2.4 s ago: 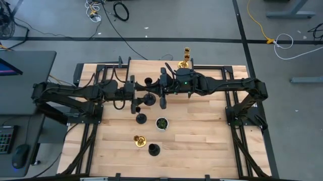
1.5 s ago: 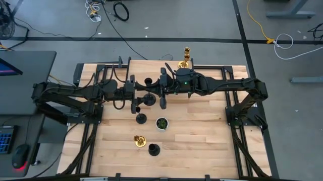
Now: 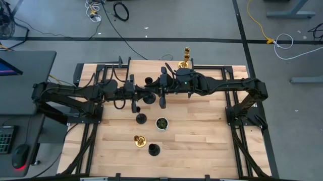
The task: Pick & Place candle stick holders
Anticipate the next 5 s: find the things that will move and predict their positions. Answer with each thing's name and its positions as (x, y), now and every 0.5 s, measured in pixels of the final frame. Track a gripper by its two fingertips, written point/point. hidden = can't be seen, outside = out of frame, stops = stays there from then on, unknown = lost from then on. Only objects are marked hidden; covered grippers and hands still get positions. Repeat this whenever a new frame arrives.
tall black candlestick holder: (149, 92) (149, 91) (148, 86) (145, 75) (141, 63) (138, 53) (139, 53) (136, 54) stops
robot's left gripper: (151, 92)/(151, 92) (151, 91)/(151, 91) (150, 88)/(150, 88) (146, 71)/(146, 71) (140, 58)/(140, 58) (138, 53)/(138, 53) (140, 54)/(140, 54) (139, 57)/(139, 57) (138, 57)/(139, 59) (136, 54)/(139, 58) (129, 57)/(132, 61)
robot's right gripper: (145, 89)/(145, 87) (144, 93)/(145, 83) (147, 92)/(149, 81) (158, 94)/(159, 83) stops

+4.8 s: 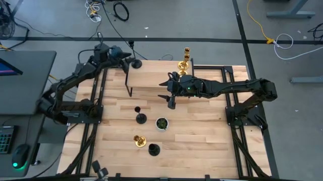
robot's left gripper: (132, 54)/(135, 58) (129, 67)/(129, 72) (130, 88)/(128, 93) (133, 101)/(131, 106) (134, 103)/(133, 108) (135, 107)/(134, 113) (137, 111)/(136, 116) (140, 111)/(139, 117) (142, 111)/(141, 116) (142, 112)/(141, 115) (142, 113)/(142, 114)

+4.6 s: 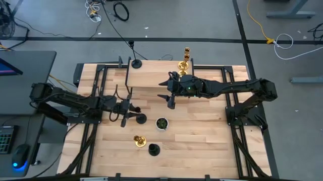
medium black candlestick holder: (140, 116) (140, 116) (142, 113) (143, 99) (139, 82) (135, 72) (134, 67) (134, 65) stops
robot's left gripper: (142, 113)/(141, 115) (142, 113)/(142, 113) (144, 109)/(144, 109) (145, 95)/(145, 95) (141, 77)/(141, 77) (135, 65)/(136, 65) (133, 60)/(133, 60) (135, 59)/(135, 59) stops

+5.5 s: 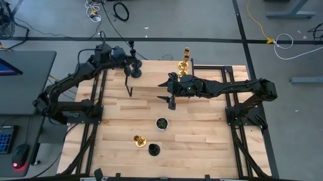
robot's left gripper: (136, 58)/(136, 59) (135, 57)/(137, 60) (133, 57)/(136, 62) (130, 60)/(133, 66) (135, 77)/(135, 83) (135, 101)/(135, 105) (133, 121)/(132, 126) (131, 131)/(129, 136) (131, 134)/(129, 139) (138, 137)/(137, 142) (143, 138)/(141, 143)
robot's right gripper: (157, 97)/(158, 86) (157, 97)/(158, 86) (157, 97)/(158, 87) (157, 97)/(158, 86) (157, 96)/(158, 86) (157, 99)/(158, 89) (157, 110)/(157, 100) (159, 123)/(158, 113) (160, 134)/(159, 123) stops

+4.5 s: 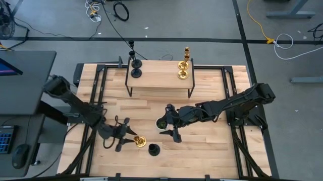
short gold candlestick holder: (140, 141) (140, 141) (140, 142) (141, 138) (144, 132) (146, 126) (148, 119) (150, 118) (152, 118) (154, 114) (158, 105)
robot's left gripper: (138, 137)/(137, 142) (143, 138)/(141, 143) (141, 142)/(141, 143) (143, 138)/(143, 138) (141, 131)/(141, 131) (138, 120)/(138, 120) (149, 117)/(149, 117) (155, 114)/(155, 115) (155, 115)/(155, 116) (154, 113)/(154, 115) (141, 115)/(141, 120)
robot's right gripper: (159, 133)/(157, 122) (159, 132)/(157, 122) (159, 132)/(157, 122) (159, 132)/(157, 122) (158, 129)/(157, 118) (152, 123)/(153, 112) (148, 122)/(149, 111) (148, 121)/(149, 113) (148, 117)/(148, 117) (148, 117)/(148, 116) (152, 105)/(152, 105)

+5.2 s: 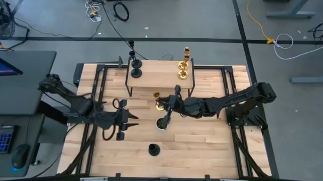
short gold candlestick holder: (159, 102) (169, 92) (187, 92) (190, 83) (187, 79) (186, 78) stops
robot's right gripper: (155, 99)/(155, 99) (165, 90)/(165, 90) (183, 88)/(183, 88) (187, 80)/(187, 80) (184, 76)/(184, 76) (183, 75)/(183, 75) (183, 74)/(183, 74) (181, 75)/(182, 74) (180, 76)/(182, 75) (179, 78)/(182, 74) (182, 81)/(185, 76)

